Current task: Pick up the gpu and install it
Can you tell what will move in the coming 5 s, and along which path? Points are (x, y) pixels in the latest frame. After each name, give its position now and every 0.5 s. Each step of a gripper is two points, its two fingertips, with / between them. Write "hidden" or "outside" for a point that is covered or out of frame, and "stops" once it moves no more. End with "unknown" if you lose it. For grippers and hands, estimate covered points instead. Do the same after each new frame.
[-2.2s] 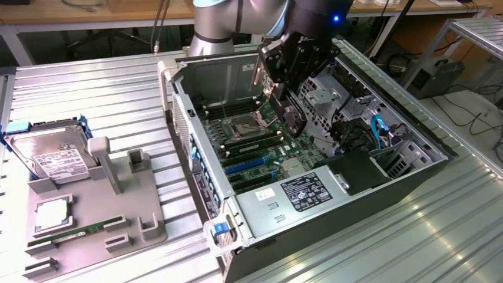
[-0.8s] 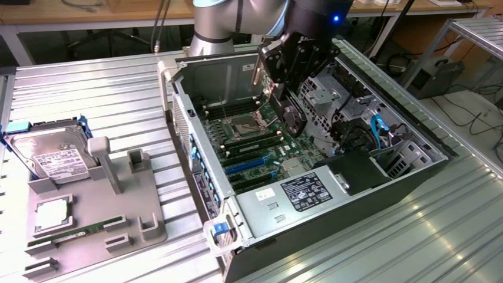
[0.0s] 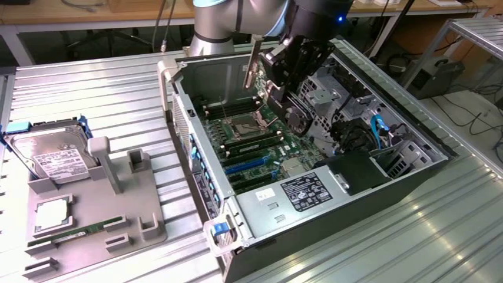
graphics card with black fan: (281, 103) (279, 103) (278, 103) (277, 103) (276, 103) (275, 104) (274, 104) (273, 105) (273, 107) stops
gripper: (287, 96)/(280, 99) (286, 97)/(280, 100) (286, 97)/(280, 102) (285, 98)/(281, 103) (284, 99)/(281, 104) (283, 100)/(281, 106) (283, 100)/(282, 107) (282, 101)/(282, 107) (282, 102)/(283, 108) stops

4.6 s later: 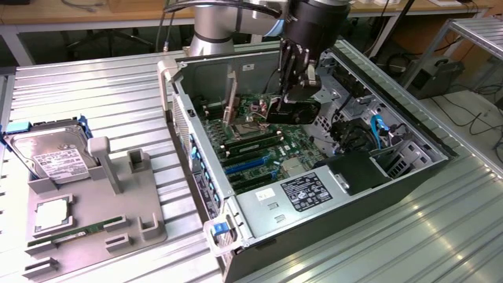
graphics card with black fan: (273, 109) (273, 112) (273, 116) (272, 122) (265, 127) (260, 131) (258, 134) (256, 136) (254, 138) (253, 141) (252, 144)
gripper: (281, 104)/(284, 110) (281, 105)/(284, 111) (280, 107)/(284, 113) (279, 112)/(284, 118) (271, 119)/(276, 125) (265, 124)/(269, 130) (261, 128)/(266, 134) (260, 131)/(265, 137) (260, 132)/(264, 138) (260, 133)/(264, 139) (259, 136)/(263, 143)

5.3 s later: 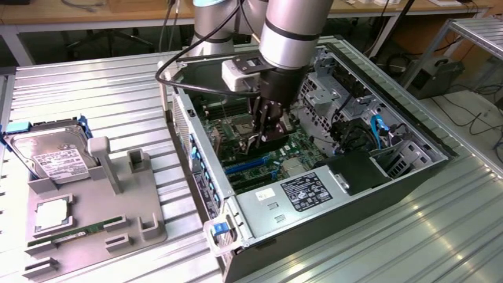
graphics card with black fan: (251, 145) (249, 149) (248, 152) (248, 154) (247, 155) stops
gripper: (257, 139)/(261, 145) (255, 143)/(259, 150) (253, 145)/(257, 151) (252, 146)/(256, 152) (251, 148)/(255, 155) (251, 150)/(254, 156) (250, 151)/(254, 157) (250, 151)/(253, 158) (250, 152)/(253, 158) (249, 147)/(254, 156) (250, 142)/(256, 151)

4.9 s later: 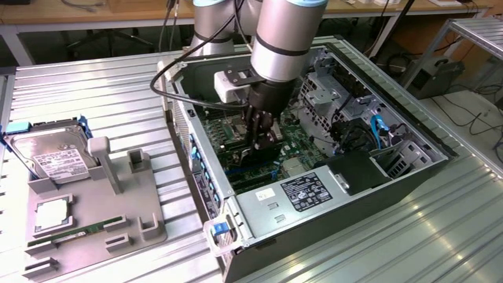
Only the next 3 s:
gripper: (250, 143)/(255, 152) (249, 142)/(253, 148) (249, 145)/(249, 145) (247, 147)/(247, 147) stops

